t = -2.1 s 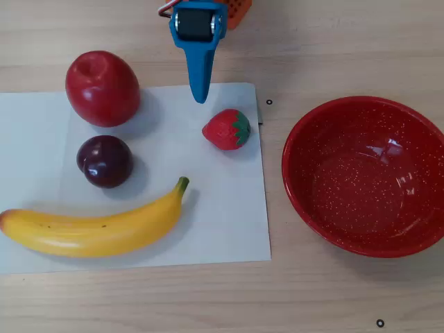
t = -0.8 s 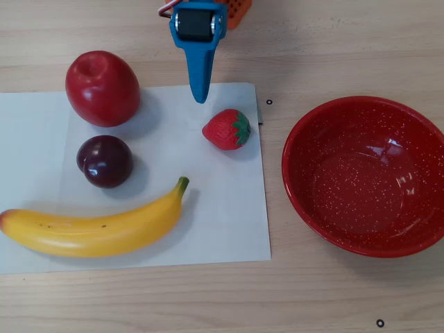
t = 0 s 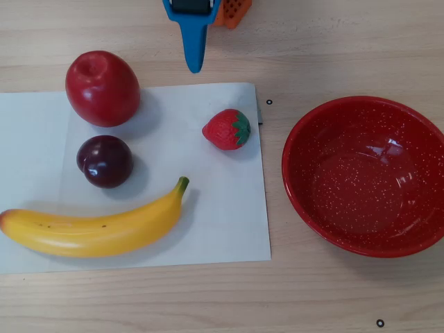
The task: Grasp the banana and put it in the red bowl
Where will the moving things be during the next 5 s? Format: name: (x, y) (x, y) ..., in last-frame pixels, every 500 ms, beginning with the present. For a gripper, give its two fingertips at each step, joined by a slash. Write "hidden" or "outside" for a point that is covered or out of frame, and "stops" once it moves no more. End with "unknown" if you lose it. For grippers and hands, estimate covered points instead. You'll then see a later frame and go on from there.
blue robot gripper: (195, 71)/(196, 69) (162, 92)/(165, 89) (129, 112)/(134, 110) (96, 132)/(103, 130) (68, 178)/(78, 161) (70, 225)/(82, 176) (69, 250)/(85, 185) (64, 273)/(85, 195) (73, 280)/(90, 198) (83, 281)/(95, 200) (87, 272)/(96, 203)

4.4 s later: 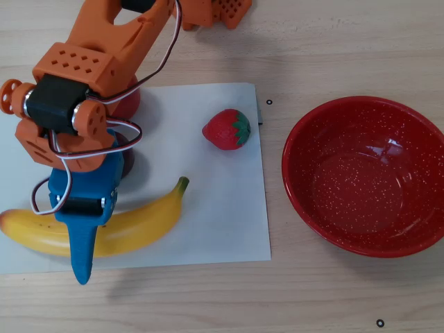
yellow banana: (96, 229) (98, 225) (100, 222) (102, 216) (104, 199) (106, 182) (129, 139) (190, 91) (292, 65) (354, 115) (367, 179)
blue robot gripper: (83, 283)/(95, 200) (86, 274)/(96, 203) (90, 265)/(97, 205) (93, 254)/(97, 204) (91, 237)/(98, 189) (89, 219)/(98, 174) (118, 180)/(125, 135) (195, 134)/(197, 87) (325, 100)/(305, 55) (392, 143)/(358, 105) (404, 172)/(358, 142)

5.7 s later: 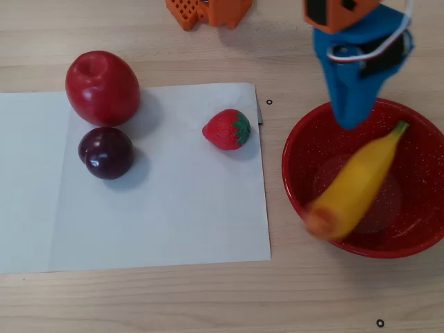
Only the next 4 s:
blue robot gripper: (351, 128)/(345, 126) (294, 94)/(290, 92) (237, 60)/(236, 58) (191, 45)/(192, 42) (191, 90)/(192, 86) (194, 105)/(195, 101) (198, 103)/(199, 99) stops

